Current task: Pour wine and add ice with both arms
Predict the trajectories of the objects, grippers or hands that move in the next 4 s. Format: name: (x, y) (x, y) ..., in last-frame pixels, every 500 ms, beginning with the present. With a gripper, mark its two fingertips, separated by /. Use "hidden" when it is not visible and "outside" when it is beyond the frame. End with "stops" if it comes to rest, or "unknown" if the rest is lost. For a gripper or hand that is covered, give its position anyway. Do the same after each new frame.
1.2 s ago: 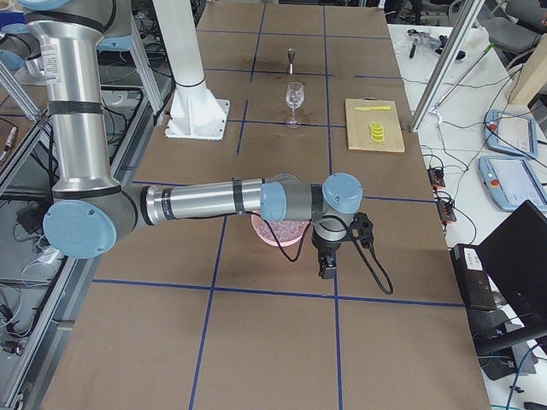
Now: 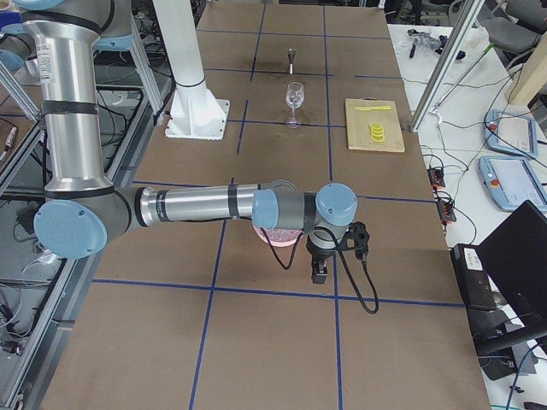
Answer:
robot's right gripper: (313, 246)/(315, 276) (313, 247)/(314, 277) (309, 252)/(310, 282) (307, 258)/(306, 289) (316, 266)/(318, 297) (317, 266)/(319, 298) (314, 260)/(315, 291) stops

